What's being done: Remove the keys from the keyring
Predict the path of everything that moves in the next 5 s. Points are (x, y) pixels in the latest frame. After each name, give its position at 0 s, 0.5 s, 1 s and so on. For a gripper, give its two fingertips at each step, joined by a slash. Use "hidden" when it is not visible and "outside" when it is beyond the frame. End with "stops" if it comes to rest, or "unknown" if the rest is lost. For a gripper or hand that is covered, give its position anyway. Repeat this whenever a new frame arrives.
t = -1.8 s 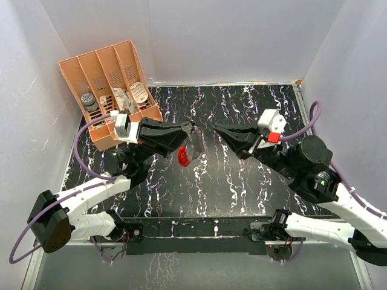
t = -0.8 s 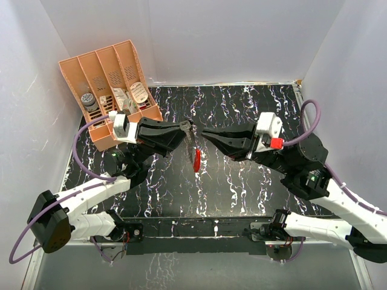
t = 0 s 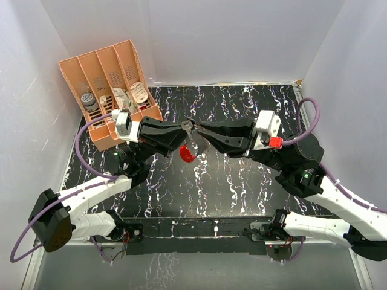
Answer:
metal keyring holder with red handle: (194, 146) (190, 150) (192, 151) (195, 146) (198, 145) (194, 150) (195, 146) (198, 143) (202, 144) (202, 146) (200, 149)
small silver key with black tag: (188, 128) (188, 128) (188, 128) (187, 127) (184, 125) (183, 125) (191, 130) (195, 131) (196, 131) stops
robot's left gripper: (193, 124)/(193, 126) (193, 125)/(193, 126) (193, 125)/(193, 126) (193, 125)/(193, 126) (193, 124)/(193, 126) (192, 123)/(192, 126) (186, 123)/(186, 127) (184, 120)/(187, 127) (189, 107)/(195, 121) (195, 124)/(198, 134) (192, 119)/(195, 128)

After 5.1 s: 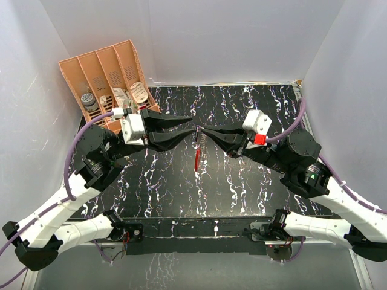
metal keyring holder with red handle: (200, 150) (199, 147) (201, 144) (200, 148) (200, 146) (208, 141) (212, 137) (216, 126) (216, 132) (236, 138) (213, 141)
small silver key with black tag: (197, 134) (197, 132) (197, 131) (196, 132) (195, 132) (198, 132) (200, 134) (202, 136) (198, 140) (191, 138) (193, 144)
robot's left gripper: (193, 119)/(196, 128) (198, 121)/(201, 133) (204, 125)/(205, 133) (202, 127)/(203, 136) (197, 126)/(199, 134) (203, 127)/(204, 135) (207, 129)/(208, 137) (208, 133)/(209, 140) (201, 136)/(203, 142) (191, 132)/(194, 138) (192, 141)/(196, 145)
robot's right gripper: (202, 128)/(203, 126) (202, 129)/(203, 127) (202, 129)/(203, 126) (202, 129)/(204, 126) (203, 129)/(204, 127) (203, 129)/(204, 126) (200, 126)/(201, 123) (202, 122)/(204, 119) (220, 116)/(221, 113) (232, 109)/(234, 106) (216, 120)/(218, 119)

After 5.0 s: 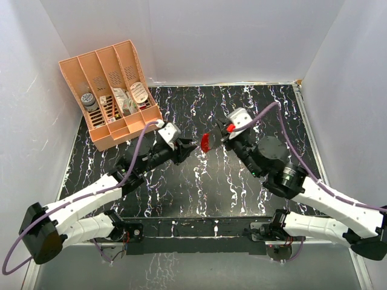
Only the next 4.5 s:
metal keyring holder with red handle: (212, 141) (227, 140) (218, 150) (229, 151) (233, 148) stops
small silver key with black tag: (193, 144) hidden hidden hidden hidden hidden (181, 147) stops
robot's left gripper: (192, 140)/(196, 145) (182, 142)/(186, 144) (181, 151)/(185, 153) (179, 153)/(183, 154) (181, 142)/(185, 143) (179, 138)/(193, 141) (158, 130)/(177, 131) (132, 134)/(154, 131) (123, 139)/(146, 136) (123, 143)/(145, 139)
robot's right gripper: (216, 119)/(218, 118) (231, 119)/(233, 118) (224, 129)/(225, 129) (222, 135)/(224, 134) (221, 131)/(222, 130) (219, 131)/(222, 130) (232, 105)/(238, 103) (256, 118)/(265, 118) (267, 125)/(292, 130) (268, 126)/(294, 133)

